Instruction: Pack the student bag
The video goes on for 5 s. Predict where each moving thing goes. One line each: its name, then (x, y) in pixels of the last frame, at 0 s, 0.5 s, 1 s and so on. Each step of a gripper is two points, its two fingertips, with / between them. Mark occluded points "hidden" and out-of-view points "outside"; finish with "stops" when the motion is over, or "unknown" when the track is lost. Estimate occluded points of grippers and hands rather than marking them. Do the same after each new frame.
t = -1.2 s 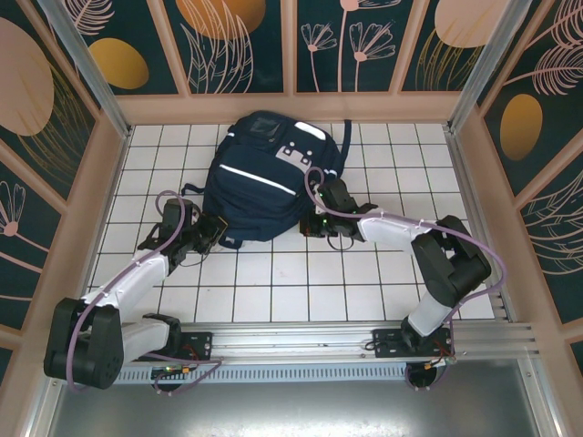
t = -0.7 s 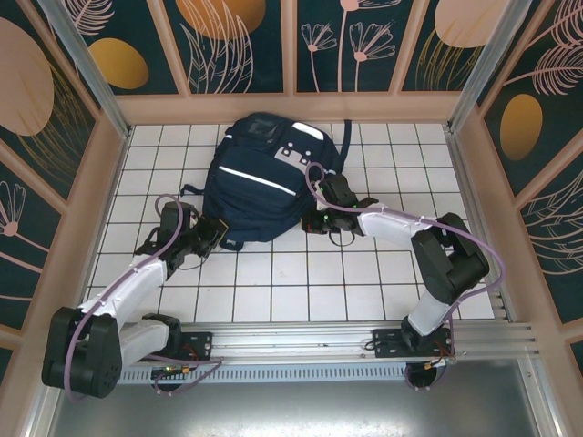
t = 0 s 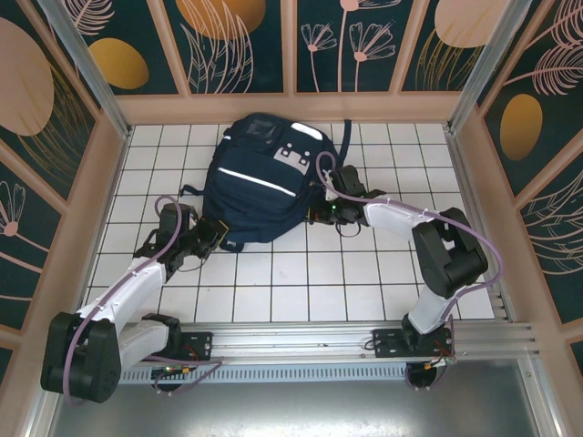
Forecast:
navy blue backpack: (267, 178) (266, 179) (265, 180) (267, 184) (276, 194) (285, 207) (288, 215) stops
robot's left gripper: (224, 232)/(225, 230) (224, 233)/(225, 231) (222, 234)/(223, 232) (230, 241)/(232, 239) (270, 257)/(273, 256) (287, 279)/(290, 278) (276, 292)/(290, 290) (270, 237)/(296, 248) (171, 193)/(205, 191) (145, 211)/(177, 202) (157, 198)/(189, 194)
robot's right gripper: (312, 215)/(313, 215) (319, 211)/(319, 211) (328, 216)/(328, 216) (336, 197)/(349, 203) (345, 191)/(357, 198) (350, 195)/(362, 201) (350, 195)/(364, 202) (345, 173)/(377, 178) (346, 176)/(380, 169) (392, 195)/(425, 199) (394, 203)/(424, 207)

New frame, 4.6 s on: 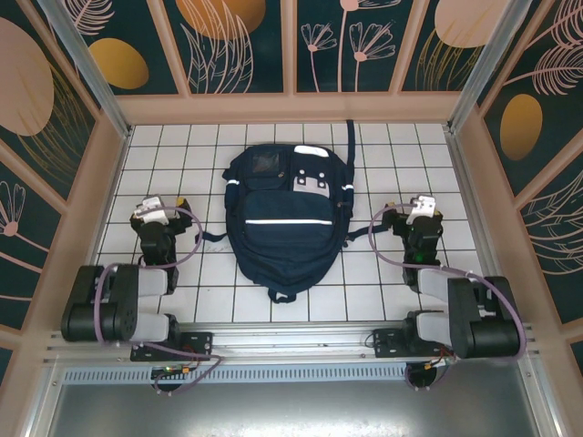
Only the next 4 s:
robot's left gripper: (145, 209)/(177, 200) (158, 198)/(189, 194) stops

